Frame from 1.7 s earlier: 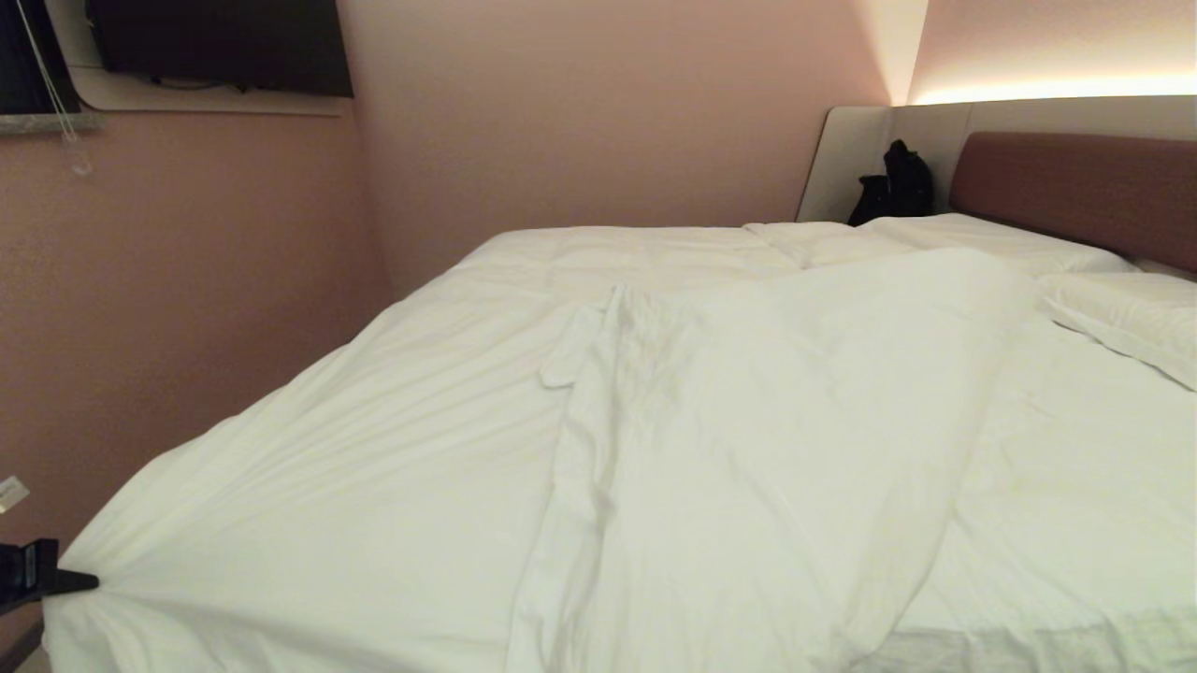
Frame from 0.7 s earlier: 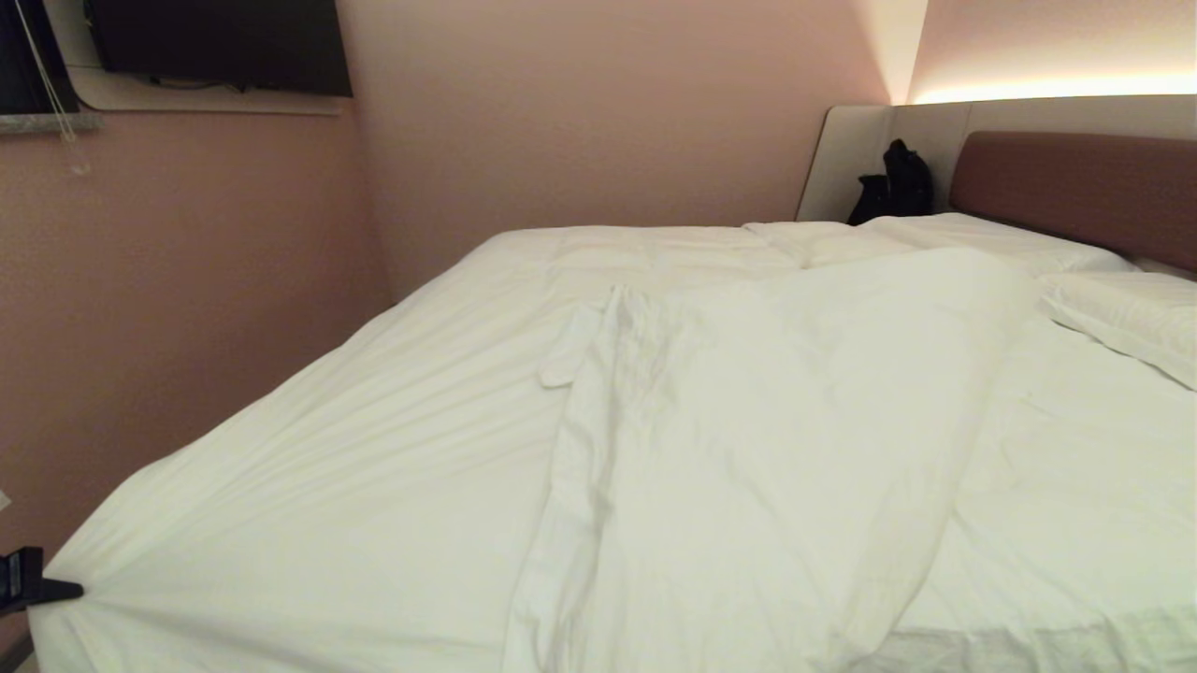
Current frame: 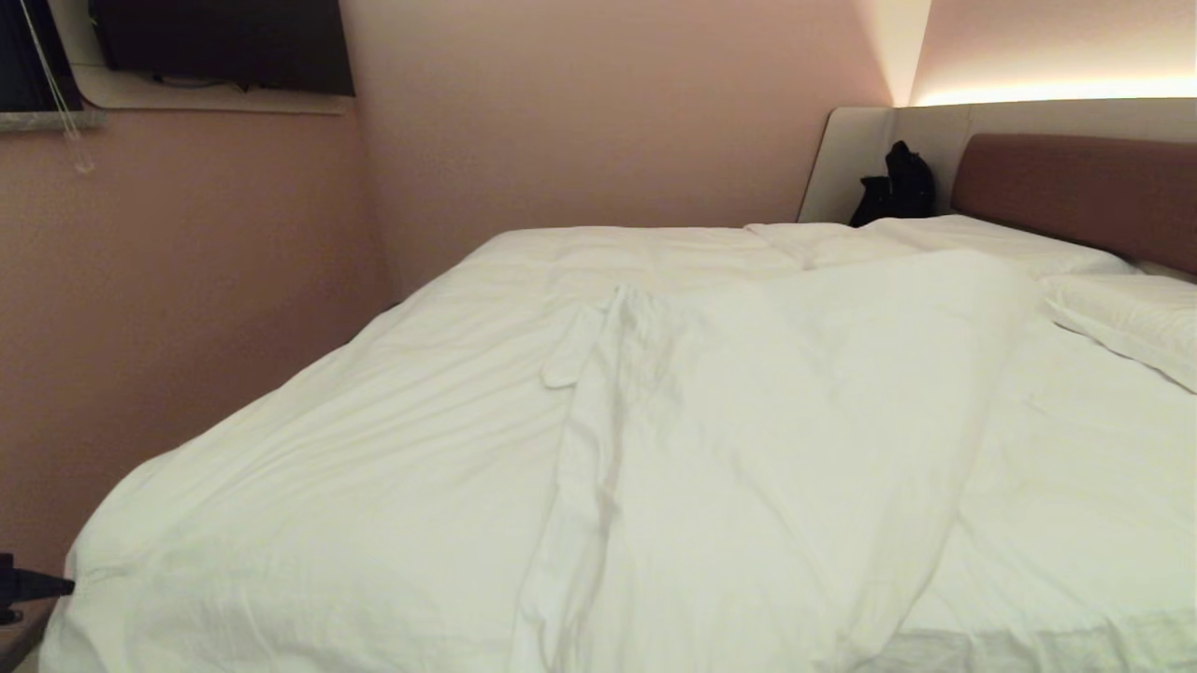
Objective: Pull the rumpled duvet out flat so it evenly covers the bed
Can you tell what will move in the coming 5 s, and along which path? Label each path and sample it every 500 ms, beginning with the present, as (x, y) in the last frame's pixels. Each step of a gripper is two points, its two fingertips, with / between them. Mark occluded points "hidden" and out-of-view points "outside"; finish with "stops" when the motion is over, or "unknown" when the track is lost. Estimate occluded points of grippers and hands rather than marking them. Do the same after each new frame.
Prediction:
robot's left gripper: (28, 620)/(83, 592) outside/(39, 545) outside outside outside outside outside outside outside outside outside

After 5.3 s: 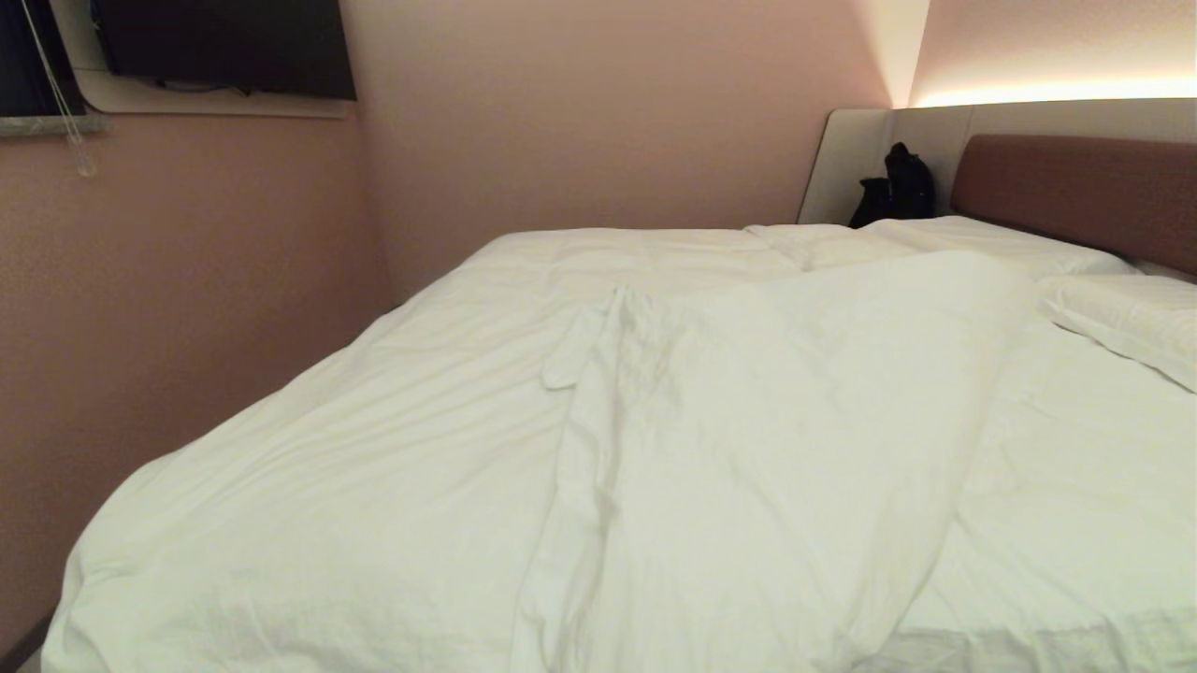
white duvet: (563, 467) (563, 467) (563, 467) (563, 466) (552, 453) (542, 442) (518, 439) (486, 439) (455, 439) (398, 437) (354, 432)

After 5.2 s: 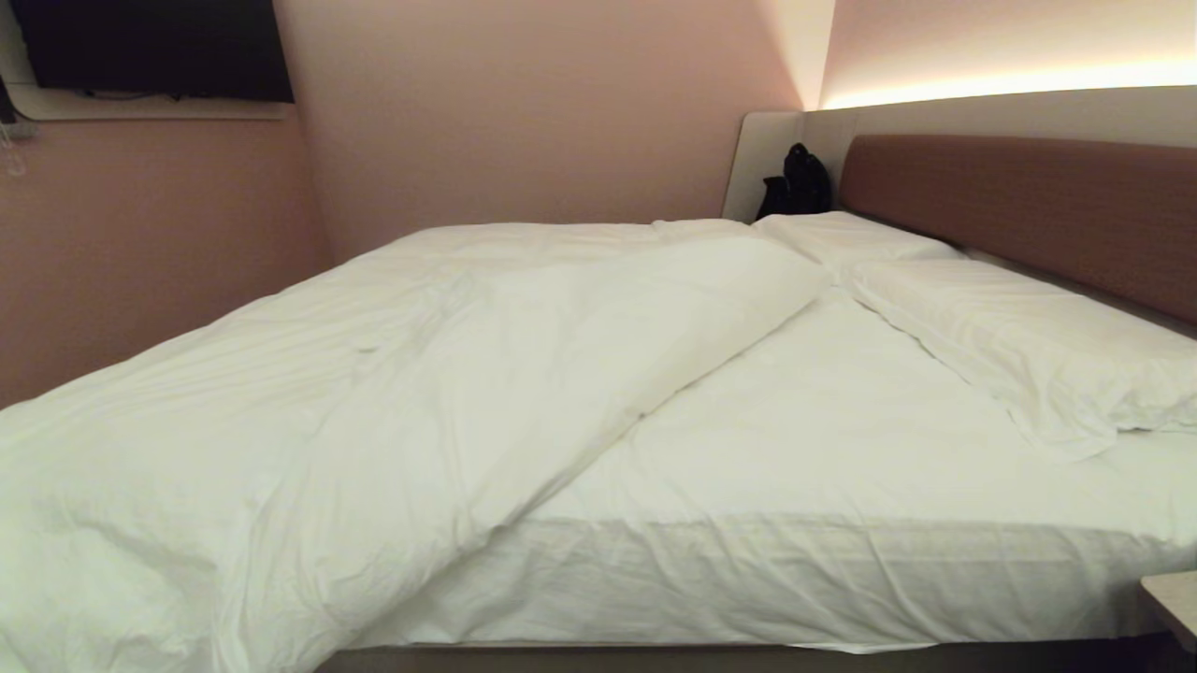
white duvet: (339, 430) (329, 429) (320, 427) stops

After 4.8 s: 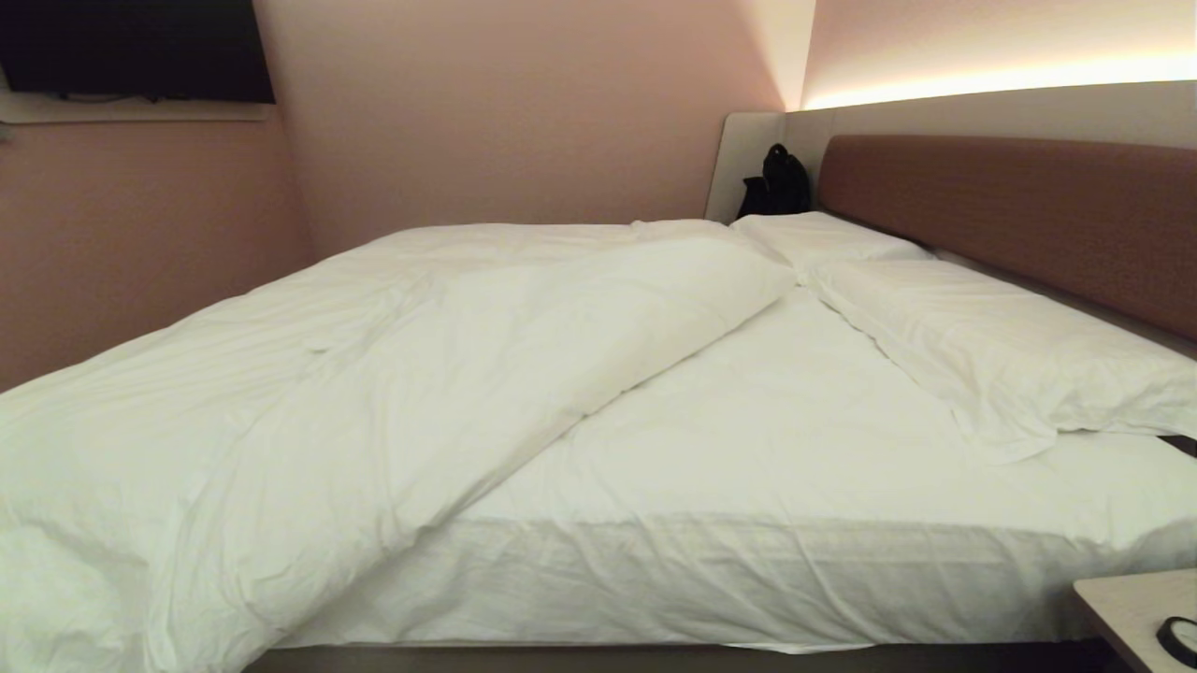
robot's left gripper: outside (89, 349)/(92, 347) (276, 261)/(279, 260) (291, 294)/(293, 294) (282, 339)/(285, 338) (280, 360)/(282, 360) (266, 360)/(302, 352) (262, 367)/(321, 352) (265, 388)/(328, 368) (256, 393)/(323, 373) (273, 401)/(336, 381)

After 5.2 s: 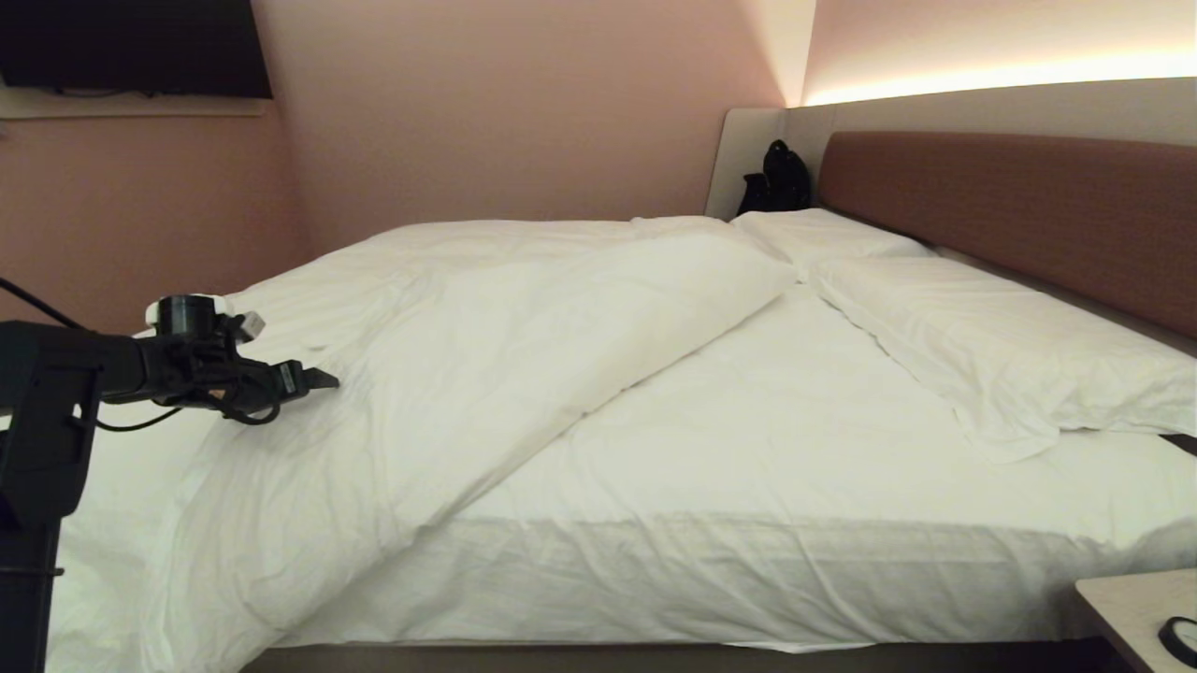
white duvet: (314, 426) (314, 426) (314, 426) (314, 426) (315, 426) (317, 427) (319, 428) (322, 429) (328, 431) (335, 434) (343, 440)
robot's left gripper: (280, 403)/(341, 382) (291, 412)/(351, 395) (304, 418)/(363, 402) (316, 415)/(355, 404) (336, 408)/(339, 408) (347, 401)/(350, 401) (359, 401)/(362, 400) (378, 426)/(381, 425) (380, 492)/(383, 492) (370, 600)/(372, 601) outside

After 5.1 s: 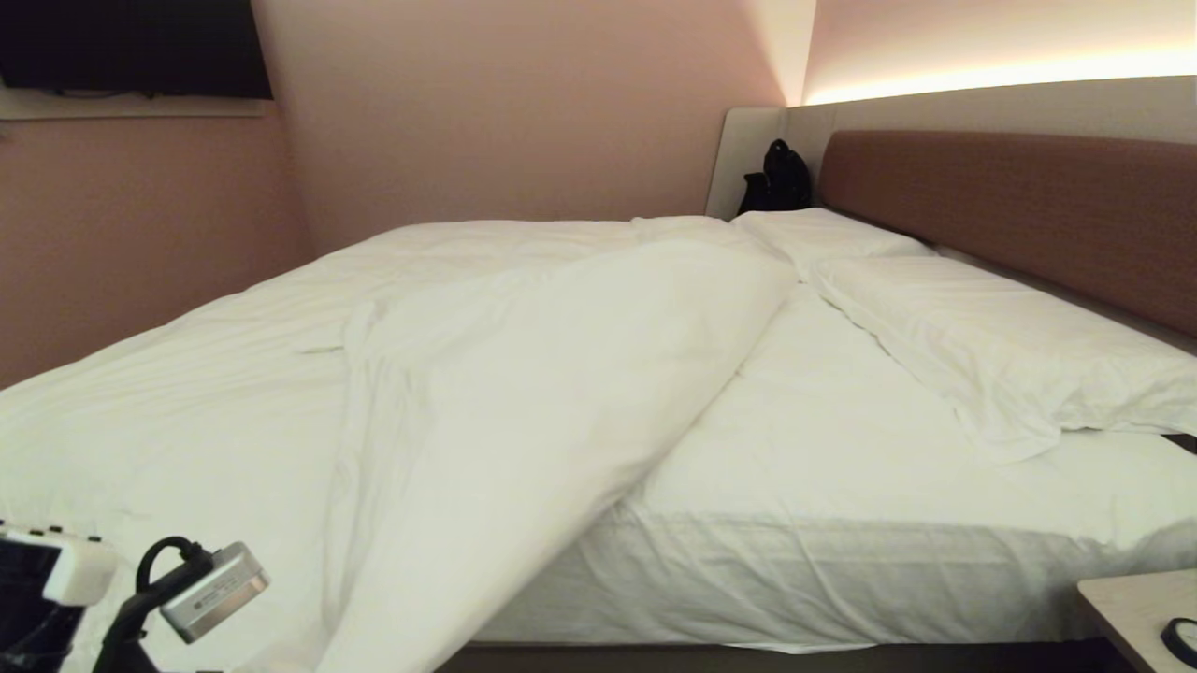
robot's left gripper: outside outside outside outside outside (370, 372)/(442, 334) (406, 315)/(443, 292) (391, 316)/(393, 315) (368, 355)/(369, 354) (357, 385)/(369, 378) (340, 398)/(382, 375)

